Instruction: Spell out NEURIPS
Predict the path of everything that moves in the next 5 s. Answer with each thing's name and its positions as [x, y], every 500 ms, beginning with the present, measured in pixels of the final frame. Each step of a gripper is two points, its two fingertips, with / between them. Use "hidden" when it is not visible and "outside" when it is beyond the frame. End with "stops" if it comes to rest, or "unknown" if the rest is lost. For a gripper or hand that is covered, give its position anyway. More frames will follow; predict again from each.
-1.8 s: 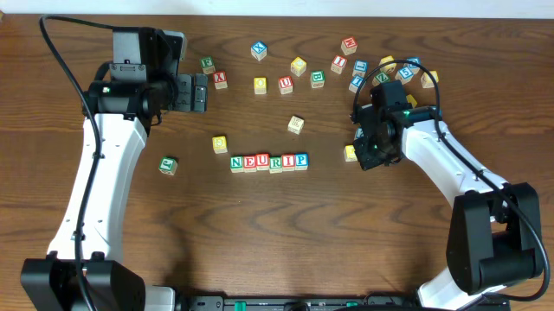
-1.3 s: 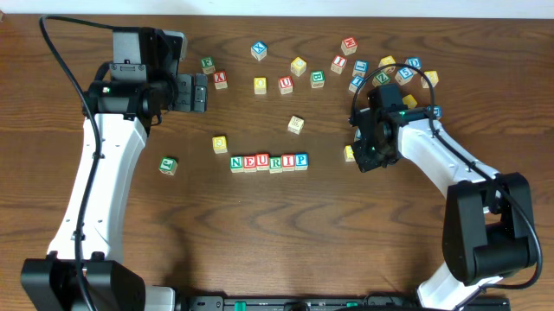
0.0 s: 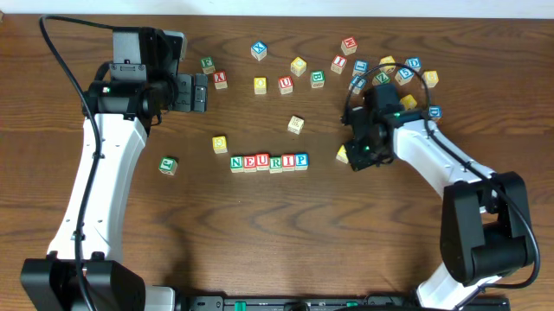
yellow S block: [344, 154] [332, 151] [332, 151] [332, 151] [332, 153] [331, 155] [330, 156] stops
robot's right gripper: [354, 158]/[354, 158] [337, 163]/[337, 163] [355, 162]/[355, 162] [352, 136]/[352, 136] [338, 136]/[338, 136] [335, 140]/[335, 140] [329, 142]/[329, 142] [325, 145]/[325, 145] [324, 144]/[324, 144] [345, 145]/[345, 145] [343, 154]/[343, 154]

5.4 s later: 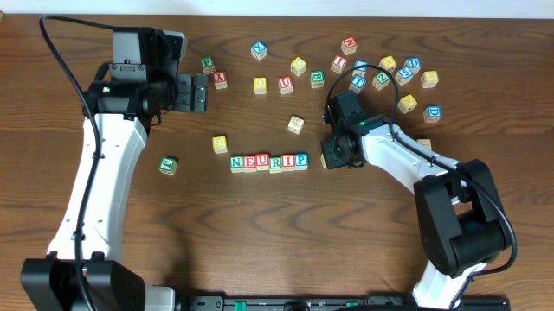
yellow S block: [328, 160] [324, 160] [321, 161] [318, 162] [318, 162] [317, 162] [315, 162] [314, 162] [311, 162] stops
robot's right gripper: [336, 156]/[336, 156] [336, 159]/[336, 159] [335, 160]/[335, 160] [326, 161]/[326, 161] [326, 162]/[326, 162] [328, 165]/[328, 165] [324, 165]/[324, 165] [322, 163]/[322, 163] [317, 164]/[317, 164] [324, 162]/[324, 162] [333, 173]/[333, 173]

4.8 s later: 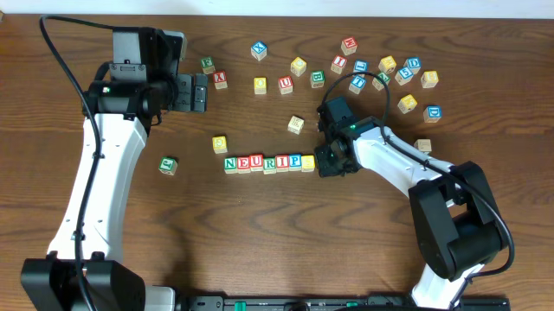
robot's right gripper: [331, 169]/[331, 169] [328, 178]/[328, 178] [314, 172]/[314, 172] [310, 173]/[310, 173] [305, 173]/[305, 173] stops

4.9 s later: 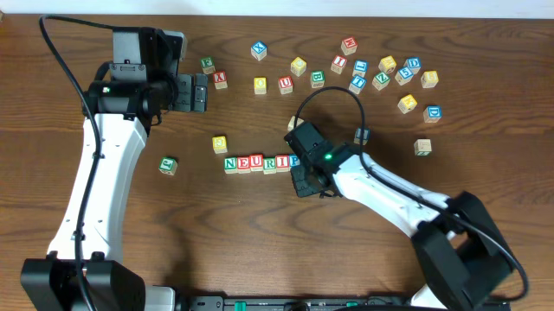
robot's left gripper: [159, 81]/[204, 88] [159, 81]/[204, 88] [159, 81]/[204, 88] [159, 81]/[204, 88] [163, 81]/[202, 87] [216, 104]/[236, 109] [243, 123]/[258, 126] [247, 122]/[256, 123] [244, 134]/[253, 135] [245, 136]/[254, 137] [246, 143]/[253, 143]
robot's right gripper: [308, 181]/[308, 181] [289, 152]/[289, 152] [325, 136]/[325, 136] [381, 112]/[383, 112] [375, 110]/[418, 110] [371, 103]/[414, 103] [367, 110]/[409, 111] [364, 114]/[406, 115] stops

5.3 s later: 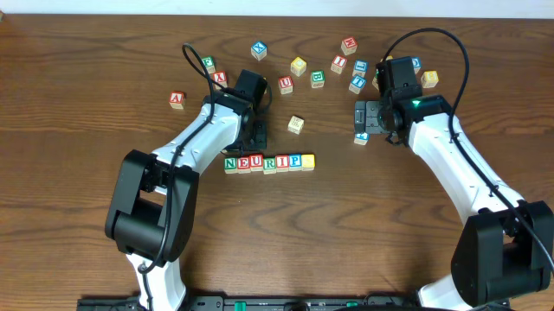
robot's left gripper: [245, 145]/[253, 145] [254, 149]/[261, 149] [251, 150]/[258, 150] [249, 152]/[257, 153] [251, 150]/[258, 150] [251, 147]/[259, 148] [249, 151]/[257, 151] [248, 152]/[256, 153] [248, 152]/[256, 153] [251, 141]/[256, 141] [246, 126]/[247, 126]

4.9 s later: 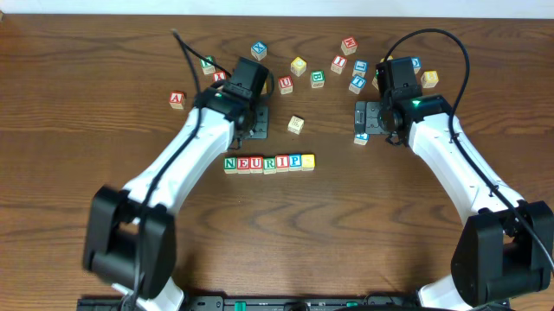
robot's left gripper: [248, 125]/[250, 125] [263, 152]/[264, 152] [272, 169]/[273, 170] [267, 178]/[268, 178] [268, 176]/[270, 177] [266, 180]/[267, 180] [266, 180]/[268, 180] [267, 179]/[268, 179] [268, 177]/[270, 177] stops

